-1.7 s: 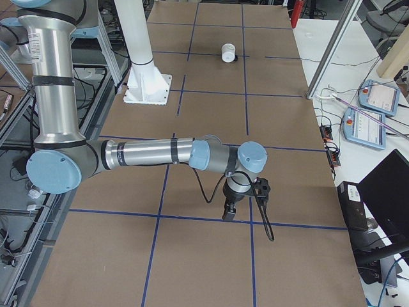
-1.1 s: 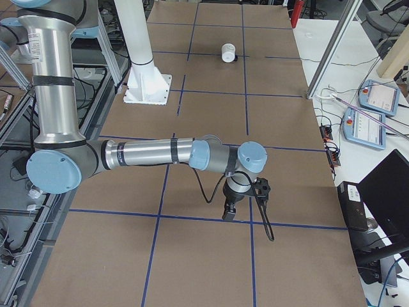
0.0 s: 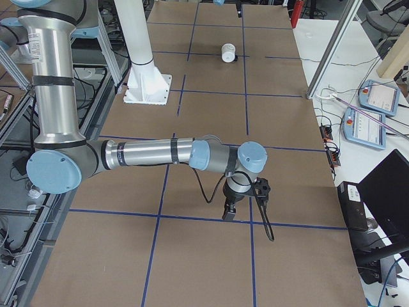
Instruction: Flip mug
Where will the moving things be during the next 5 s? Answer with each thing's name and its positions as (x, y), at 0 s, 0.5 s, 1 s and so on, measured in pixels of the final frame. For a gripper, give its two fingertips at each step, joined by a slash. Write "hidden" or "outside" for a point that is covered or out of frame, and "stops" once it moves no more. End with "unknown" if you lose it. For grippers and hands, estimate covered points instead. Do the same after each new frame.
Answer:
right gripper: (240, 17)/(240, 13) (238, 23)/(238, 19) (234, 30)/(235, 26) (228, 42)/(228, 36) (227, 45)/(228, 40) (227, 47)/(228, 42) (228, 48)/(228, 45) (228, 49)/(228, 48) (227, 48)/(227, 47) (229, 47)/(229, 47) (234, 48)/(234, 48)

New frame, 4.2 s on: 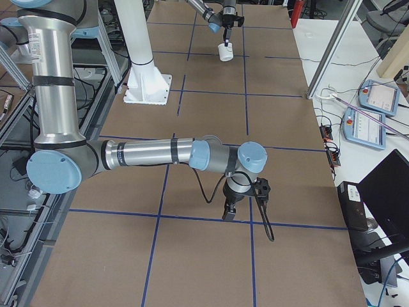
white mug with black handle: (226, 52) (231, 53) (236, 54) (237, 59) (237, 65) (232, 73) (226, 81) (225, 83) (223, 85) (222, 86) (221, 88)
right gripper: (226, 47)/(226, 46) (231, 48)/(231, 47) (236, 48)/(236, 49) (237, 55)/(237, 56) (235, 63)/(235, 64) (231, 72)/(230, 74) (226, 81)/(225, 83) (224, 83)/(223, 85) (222, 85)/(221, 87) stops

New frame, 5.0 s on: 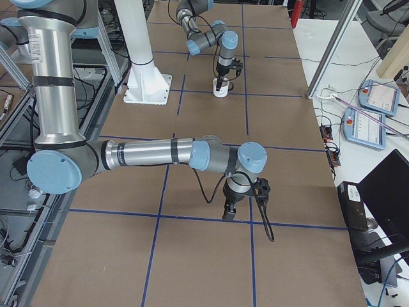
right gripper: (219, 88)/(218, 91) (228, 69)/(226, 69) (237, 49)/(235, 48) (246, 30)/(243, 27) outside outside outside outside outside outside outside

